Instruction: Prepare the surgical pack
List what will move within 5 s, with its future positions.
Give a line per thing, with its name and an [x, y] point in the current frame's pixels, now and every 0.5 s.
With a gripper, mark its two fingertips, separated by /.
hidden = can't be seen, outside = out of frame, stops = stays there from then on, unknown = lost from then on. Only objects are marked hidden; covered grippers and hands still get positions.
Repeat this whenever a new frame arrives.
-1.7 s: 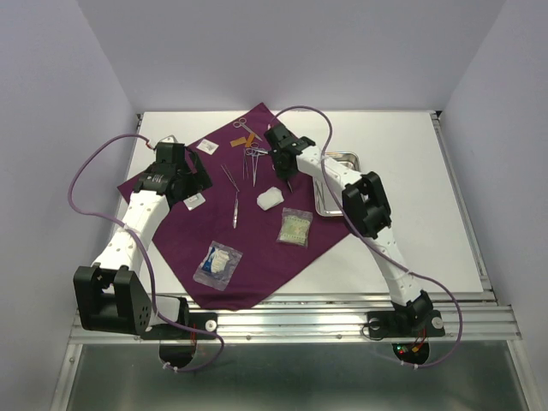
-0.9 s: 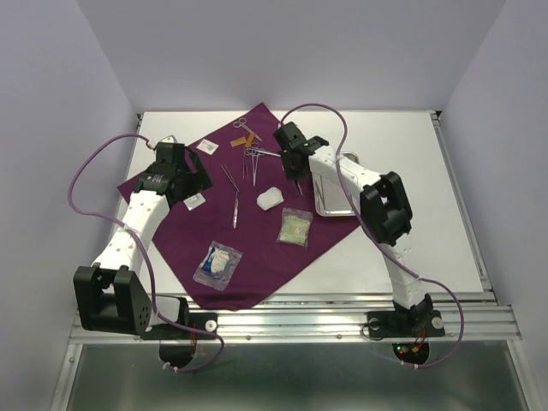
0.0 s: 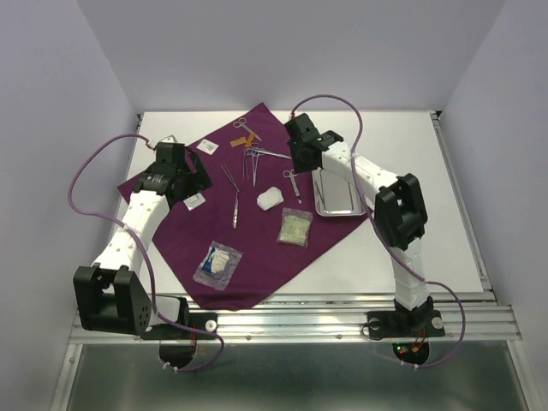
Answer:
small steel scissors: [293, 185] [293, 185] [293, 185] [293, 185] [306, 182] [336, 173] [337, 175] [339, 177] [340, 178] [342, 180] [343, 182]
left gripper: [210, 185]/[195, 192] [210, 185]/[195, 192] [210, 185]/[195, 192] [210, 185]/[195, 192] [210, 185]/[195, 192] [210, 185]/[195, 192] [213, 187]/[198, 193] [217, 189]/[201, 195] [220, 191]/[204, 196] [224, 194]/[207, 198] [227, 196]/[210, 199]
right gripper: [296, 171]/[315, 169] [293, 180]/[311, 177] [290, 189]/[308, 186] [291, 191]/[301, 189] [304, 185]/[310, 185] [333, 176]/[338, 176] [331, 176]/[338, 176] [329, 177]/[338, 177] [327, 178]/[339, 178] stops

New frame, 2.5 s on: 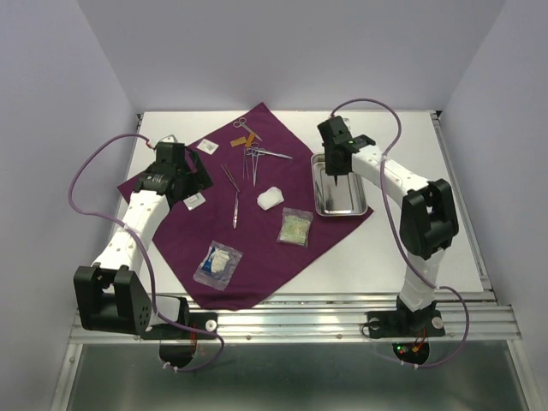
small steel scissors: [336, 173] [337, 175] [339, 177] [340, 178] [342, 180] [343, 182] [345, 184] [346, 186] [348, 187] stops
left gripper: [210, 185]/[195, 192] [213, 187]/[198, 193] [217, 189]/[201, 195] [220, 191]/[204, 196] [224, 194]/[207, 198] [227, 196]/[210, 199] [230, 198]/[213, 201] [234, 200]/[215, 203] [237, 202]/[218, 204] [241, 204]/[221, 206] [242, 206]/[223, 207]
right gripper: [333, 176]/[338, 176] [331, 176]/[338, 176] [329, 177]/[338, 177] [327, 178]/[339, 178] [325, 179]/[339, 179] [324, 180]/[339, 180] [322, 181]/[339, 181] [320, 182]/[339, 182] [318, 183]/[339, 183] stops

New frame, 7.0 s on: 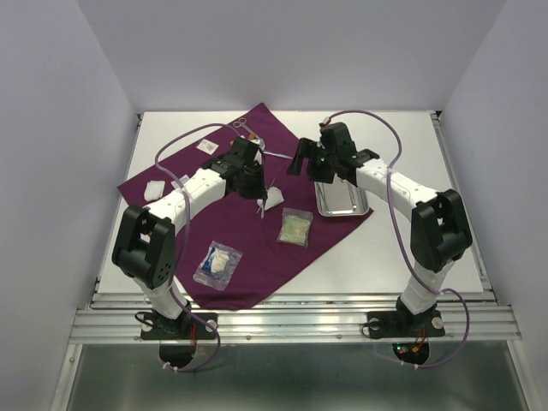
flat steel scalpel handle: [262, 200] [265, 200] [265, 200] [262, 202] [259, 208] [256, 213] [253, 215] [256, 205] [284, 191] [309, 180] [323, 184]
thin steel probe: [266, 195] [267, 194] [267, 194] [265, 193] [267, 190] [270, 186] [298, 173] [327, 169] [328, 182] [328, 194] [330, 197]
left gripper: [265, 198]/[259, 199] [267, 198]/[262, 199] [267, 198]/[262, 199] [265, 199]/[259, 200] [261, 205]/[256, 206] [258, 211]/[253, 212] [255, 213]/[250, 213] [259, 203]/[254, 204] [287, 189]/[282, 189] [312, 178]/[307, 178] [326, 180]/[321, 180]
right gripper: [289, 173]/[316, 181] [269, 177]/[286, 187] [268, 182]/[277, 186] [266, 185]/[270, 187] [268, 179]/[271, 181] [272, 173]/[275, 174] [302, 157]/[305, 159] [329, 154]/[332, 155] [327, 171]/[332, 171] [330, 180]/[339, 182] [355, 162]/[377, 172]

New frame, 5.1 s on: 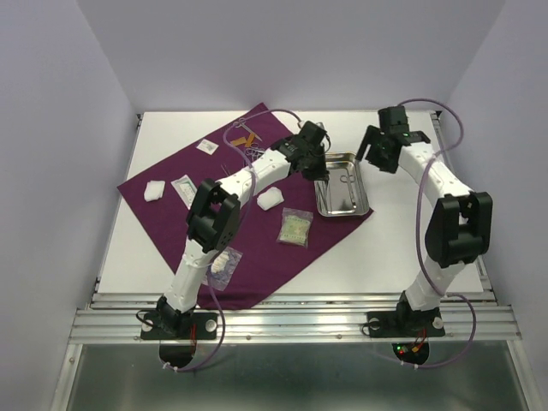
thin steel probe: [330, 197] [330, 197] [330, 197] [330, 197] [330, 197] [330, 197] [330, 197] [330, 197] [334, 198] [344, 201] [344, 201]
long steel tweezers: [230, 177] [230, 177] [230, 177] [230, 177] [230, 177] [234, 177] [265, 167] [315, 180] [327, 191] stops
left gripper: [328, 180]/[323, 181] [325, 184]/[312, 186] [297, 181]/[282, 185] [270, 178]/[252, 184] [244, 176]/[226, 182] [239, 178]/[231, 181] [270, 169]/[263, 171] [318, 179]/[312, 180] [331, 188]/[321, 190] [325, 178]/[310, 182] [294, 158]/[278, 162]
right gripper: [358, 159]/[382, 170] [368, 163]/[393, 176] [367, 164]/[391, 177] [365, 166]/[390, 179] stops

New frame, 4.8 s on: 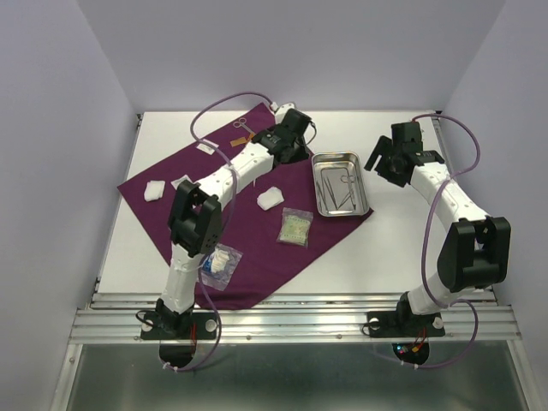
short steel tweezers: hidden [246, 166] [247, 165] [245, 167] [255, 159] [311, 183] [324, 194] stops
left gripper: [307, 158]/[292, 163] [267, 158]/[250, 160] [257, 162]/[242, 165] [250, 166]/[243, 167] [259, 159]/[253, 160] [315, 184]/[308, 185] [319, 186]/[310, 188] [298, 167]/[286, 170] [276, 155]/[262, 159] [266, 165]/[249, 167] [259, 168]/[251, 169]

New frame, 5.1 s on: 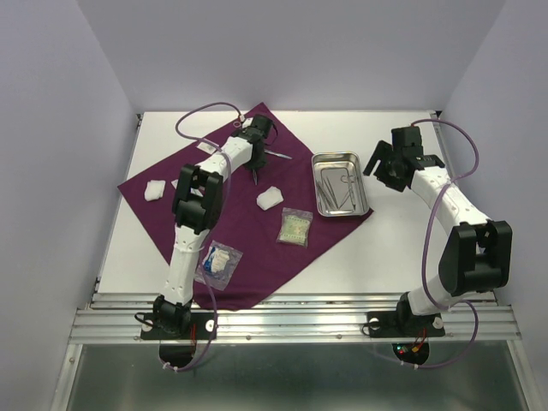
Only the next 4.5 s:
ring-handled steel forceps: [253, 164] [247, 166] [260, 175] [297, 172] [318, 180] [329, 188] [332, 190] stops
left gripper: [258, 168]/[251, 169] [250, 168]/[244, 169] [263, 177]/[257, 178] [299, 174]/[293, 175] [321, 181]/[315, 182] [332, 189]/[326, 190] [334, 190]/[327, 191] [338, 190]/[324, 192] [339, 185]/[319, 188] [325, 154]/[307, 159]
right gripper: [365, 174]/[389, 187] [364, 175]/[387, 188] [366, 176]/[387, 188] [371, 182]/[384, 190] [369, 190]/[377, 193] [365, 191]/[371, 193] [363, 193]/[369, 195] [363, 192]/[369, 195] [364, 189]/[371, 192] [367, 179]/[381, 186]

